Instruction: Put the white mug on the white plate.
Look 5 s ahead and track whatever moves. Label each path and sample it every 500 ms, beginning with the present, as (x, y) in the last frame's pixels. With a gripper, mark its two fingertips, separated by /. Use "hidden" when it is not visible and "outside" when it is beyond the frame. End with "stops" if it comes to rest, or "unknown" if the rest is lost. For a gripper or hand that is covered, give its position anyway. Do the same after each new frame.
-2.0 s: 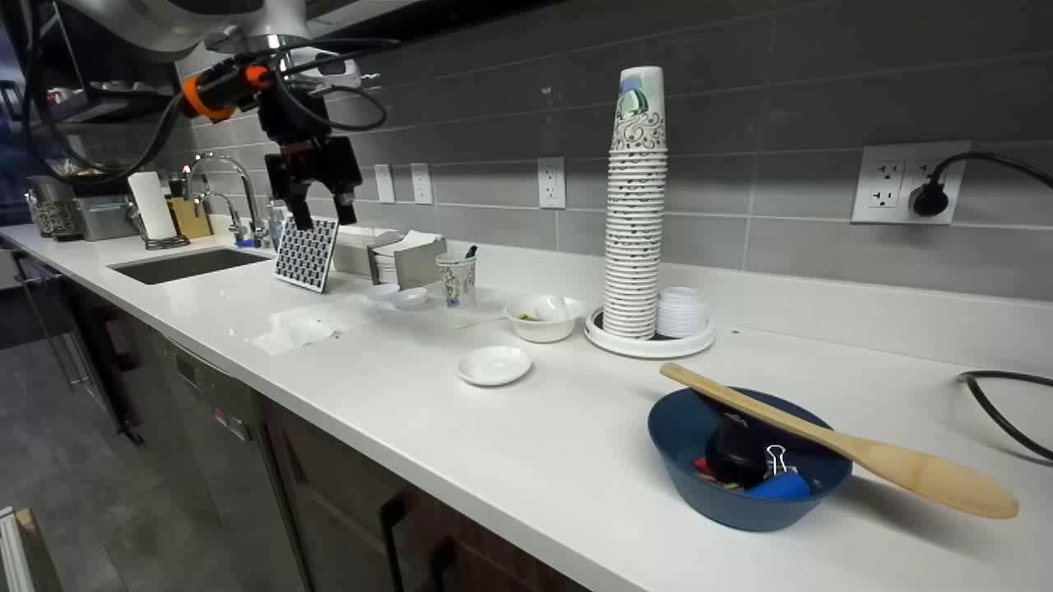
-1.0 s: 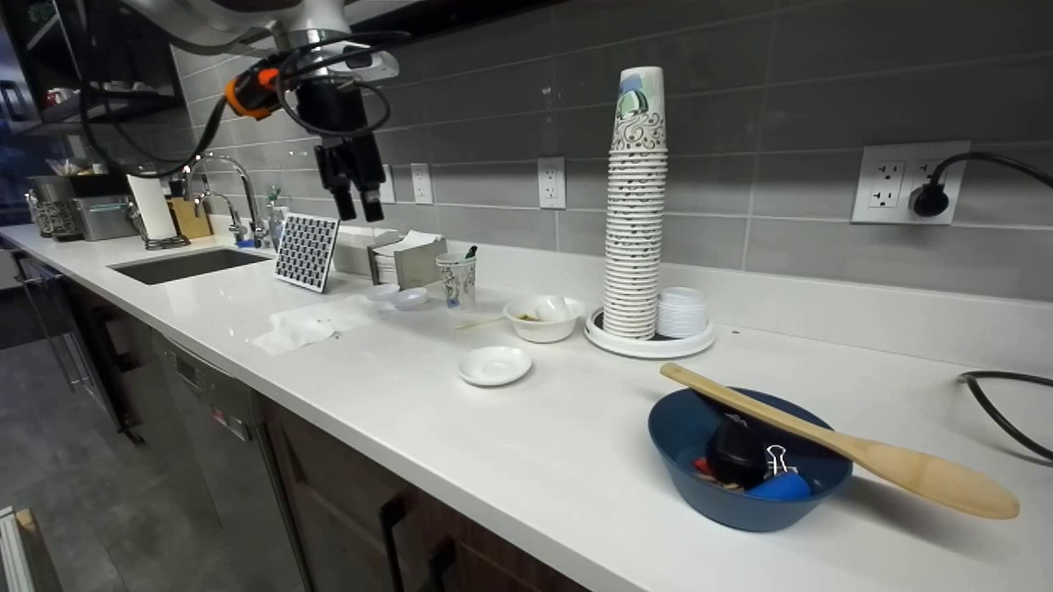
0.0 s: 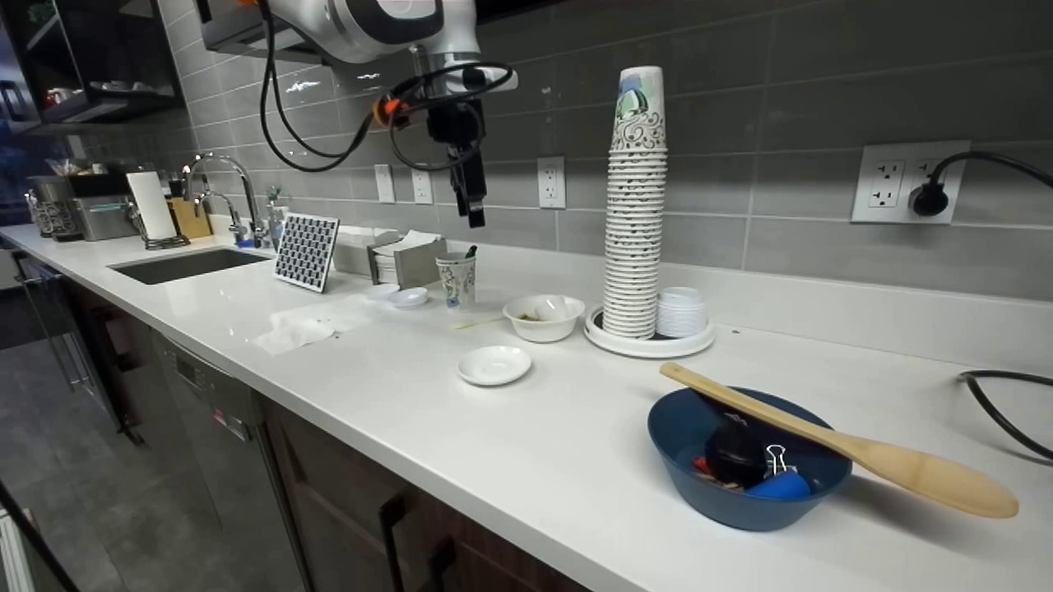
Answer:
white mug: (555, 312) (555, 312) (555, 312) (555, 312) (555, 312) (555, 312) (555, 312) (552, 311) (543, 308) (534, 304) (521, 299)
gripper: (478, 227)/(468, 217) (506, 257)/(501, 249) (529, 277)/(523, 272) (543, 286)/(533, 284) (552, 293)/(541, 289) (560, 313)/(552, 309) (557, 317)/(554, 315) (554, 303)/(552, 303) (535, 282)/(533, 281) (522, 302)/(522, 299) (517, 307)/(517, 304)

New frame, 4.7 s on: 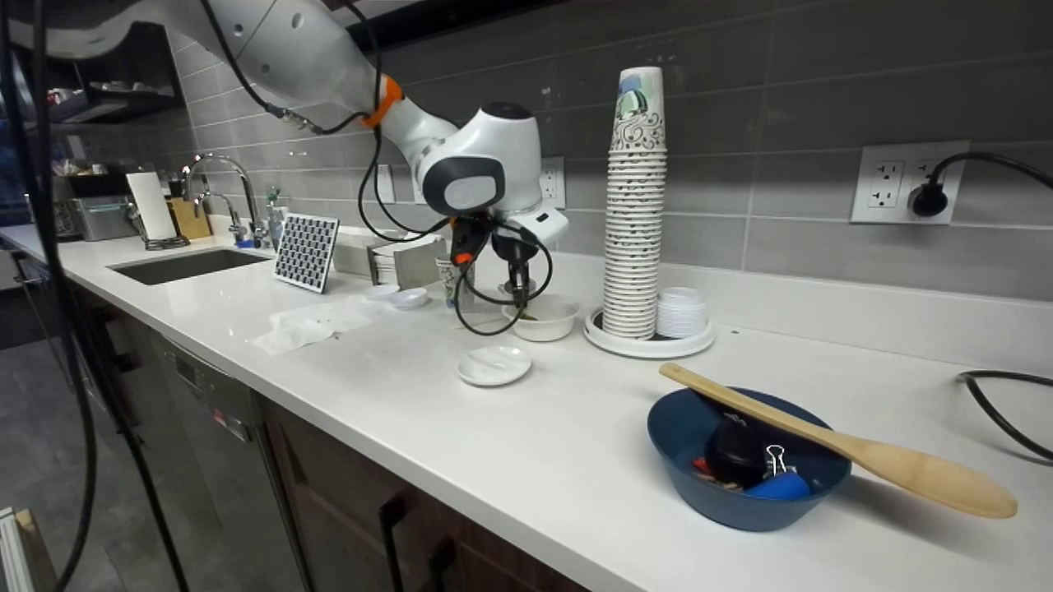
white mug: (531, 303) (516, 298) (500, 293) (487, 293) (488, 310) (493, 314) (484, 306) (476, 298) (489, 321) (501, 341) (499, 348)
gripper: (521, 308)/(521, 304) (516, 307)/(516, 303) (501, 309)/(501, 305) (486, 302)/(487, 298) (489, 336)/(490, 332) (489, 327)/(491, 323) (449, 285)/(451, 282) (462, 303)/(464, 300) (482, 333)/(484, 330) (499, 352)/(501, 349) (494, 359)/(496, 356)

